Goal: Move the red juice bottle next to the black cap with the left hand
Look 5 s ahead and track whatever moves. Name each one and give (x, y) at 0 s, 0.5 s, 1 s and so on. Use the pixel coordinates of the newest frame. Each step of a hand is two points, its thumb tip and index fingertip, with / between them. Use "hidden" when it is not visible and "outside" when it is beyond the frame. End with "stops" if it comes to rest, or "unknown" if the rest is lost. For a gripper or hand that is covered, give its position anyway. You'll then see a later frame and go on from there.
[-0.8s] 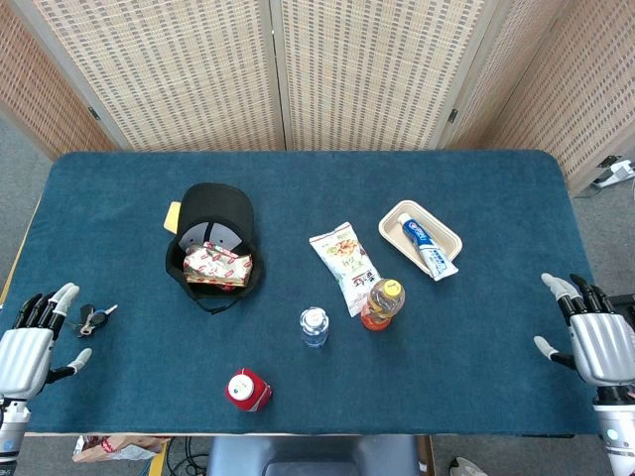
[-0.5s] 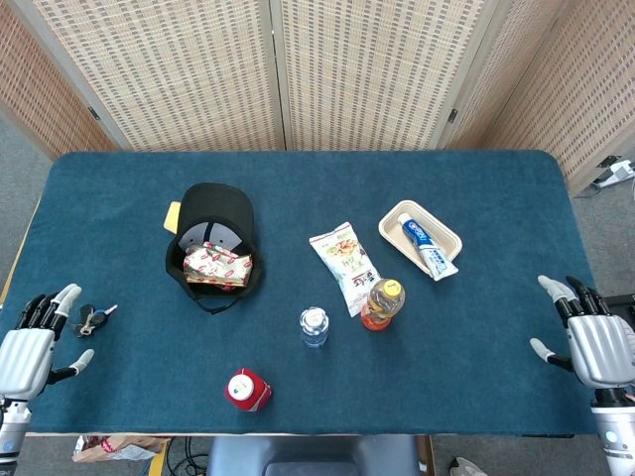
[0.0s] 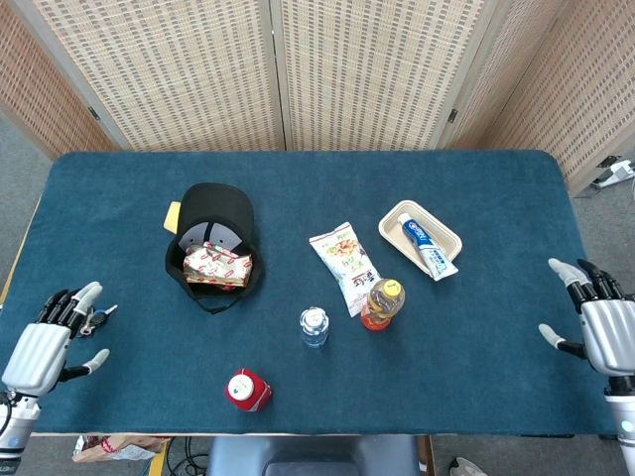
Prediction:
red juice bottle with white cap: (248, 390) (248, 390) (248, 390) (248, 390) (248, 390) (248, 390) (247, 388) (244, 378) (245, 347) (251, 330) (247, 324)
left robot hand: (107, 351)/(101, 287) (168, 367)/(188, 305) (188, 392)/(217, 333) (208, 413)/(244, 354) (227, 421)/(263, 360) (239, 417)/(273, 357) (246, 412)/(275, 359) (247, 399)/(266, 360) (250, 368)/(266, 328) (256, 350)/(270, 311) (249, 346)/(262, 292)
right robot hand: (541, 326)/(550, 261) (541, 318)/(551, 252) (537, 320)/(546, 254) (538, 321)/(546, 256) (545, 323)/(554, 258) (551, 324)/(560, 261) (553, 324)/(562, 263) (553, 323)/(562, 264) (553, 323)/(563, 264) (560, 326)/(570, 267) (560, 326)/(570, 266)

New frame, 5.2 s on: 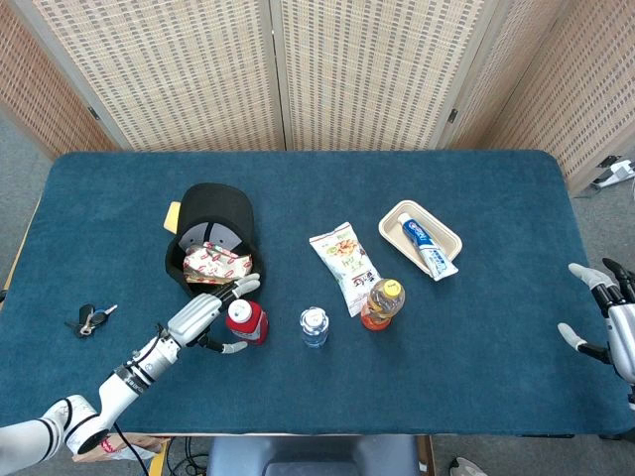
orange drink bottle with yellow cap: (382, 304) (382, 304) (382, 304) (382, 304) (382, 304) (382, 304) (381, 308) (376, 318) stops
left robot hand: (246, 344)/(259, 284) (217, 347)/(229, 285) (136, 323)/(128, 259) (93, 329)/(76, 265) (92, 333)/(75, 269) (96, 335)/(80, 270) (97, 335)/(80, 269) (94, 334)/(74, 268) (94, 333)/(74, 267) (88, 332)/(67, 266) (77, 331)/(56, 265)
right robot hand: (560, 325)/(570, 266) (558, 326)/(568, 267) (532, 333)/(535, 274) (457, 345)/(447, 282) (401, 333)/(389, 261) (388, 326)/(377, 266) (378, 321)/(369, 285) (374, 332)/(363, 294) (376, 335)/(363, 292) (393, 332)/(377, 271) (440, 316)/(431, 255)

